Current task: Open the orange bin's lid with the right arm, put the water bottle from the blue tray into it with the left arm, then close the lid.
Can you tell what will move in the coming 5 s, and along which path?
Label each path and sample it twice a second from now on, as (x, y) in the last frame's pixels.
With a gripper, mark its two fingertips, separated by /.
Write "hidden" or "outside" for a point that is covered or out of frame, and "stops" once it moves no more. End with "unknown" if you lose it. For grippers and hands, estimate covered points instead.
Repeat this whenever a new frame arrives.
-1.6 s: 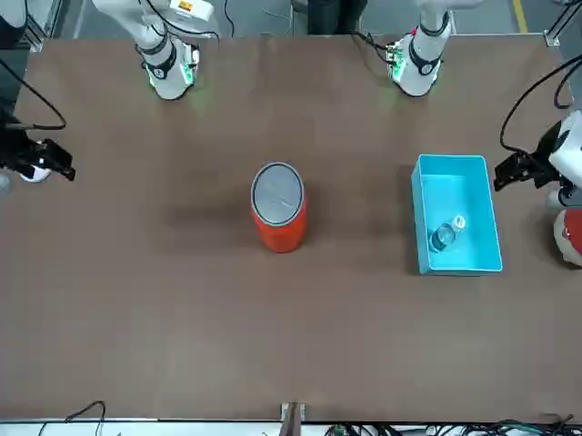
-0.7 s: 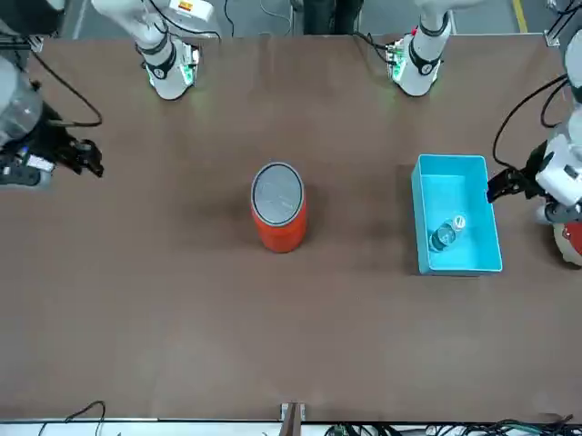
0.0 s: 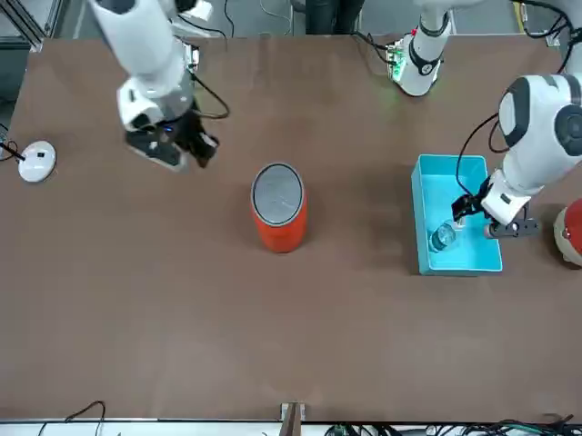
grey round bin lid: (277, 193) (277, 193) (277, 193) (277, 193) (276, 193) (272, 190) (268, 187) stops
clear water bottle: (447, 233) (449, 231) (451, 228) (460, 221) (468, 207) (436, 193) (401, 181) (353, 177) (305, 173) (295, 183) (286, 202)
left gripper: (204, 166)/(214, 153) (235, 178)/(245, 167) (267, 189)/(277, 182) (287, 197)/(297, 192) (289, 199)/(297, 193) (277, 195)/(285, 189) (252, 192)/(259, 185) (173, 190)/(178, 181) (93, 187)/(96, 178) (56, 184)/(60, 174) (51, 184)/(55, 174)
right gripper: (457, 222)/(454, 208) (458, 222)/(455, 209) (460, 222)/(457, 211) (469, 216)/(465, 206) (478, 200)/(475, 191) (447, 185)/(444, 176) (412, 173)/(409, 164) (361, 170)/(357, 160) (311, 166)/(306, 157) (302, 175)/(296, 166) (298, 184)/(291, 173)

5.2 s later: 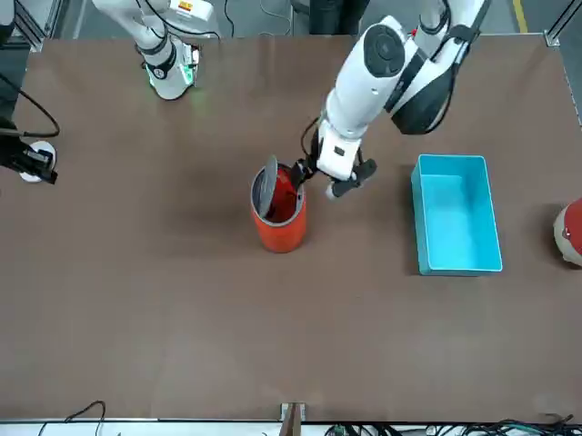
grey round bin lid: (268, 186) (268, 186) (268, 186) (270, 188) (274, 191) stops
left gripper: (54, 184)/(57, 174) (136, 177)/(143, 167) (219, 170)/(228, 159) (260, 173)/(270, 163) (275, 182)/(284, 174) (289, 191)/(298, 185) (291, 192)/(300, 185) (290, 191)/(298, 185) (278, 186)/(287, 181) (220, 173)/(228, 167) (128, 181)/(133, 173)
right gripper: (297, 188)/(290, 174) (375, 198)/(370, 184) (453, 208)/(451, 194) (489, 207)/(488, 193) (497, 200)/(497, 183) (506, 193)/(507, 174) (504, 193)/(505, 174) (507, 192)/(508, 173) stops

